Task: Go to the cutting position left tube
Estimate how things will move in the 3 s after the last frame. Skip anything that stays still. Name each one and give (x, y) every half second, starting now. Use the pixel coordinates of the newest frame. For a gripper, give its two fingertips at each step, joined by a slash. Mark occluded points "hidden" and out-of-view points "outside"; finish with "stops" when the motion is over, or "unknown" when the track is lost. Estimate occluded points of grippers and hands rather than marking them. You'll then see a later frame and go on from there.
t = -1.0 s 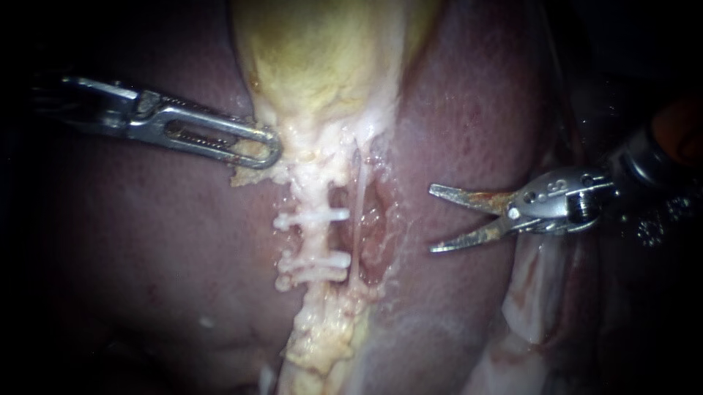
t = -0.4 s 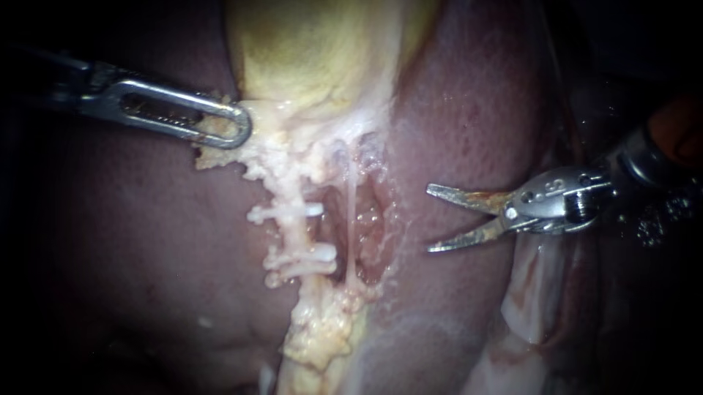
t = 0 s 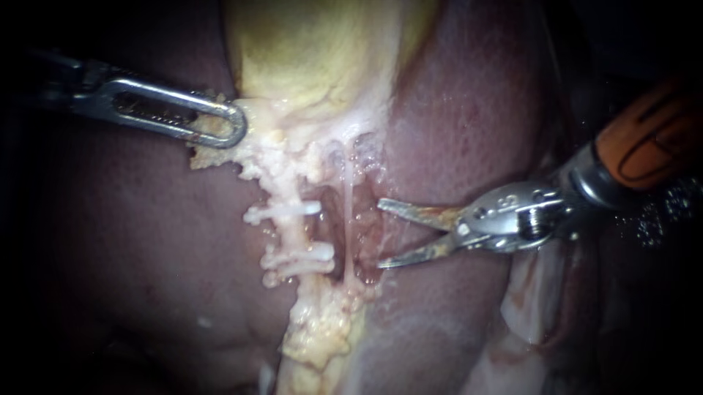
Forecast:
pale duct with white clips: (293, 229) (294, 230) (294, 231) (292, 232) (279, 233) (269, 234) (266, 235)
right gripper: (378, 204)/(378, 264) (333, 220)/(333, 276) (313, 211)/(320, 269) (286, 217)/(286, 271) (245, 221)/(238, 273) (219, 221)/(213, 275) (210, 221)/(205, 276)

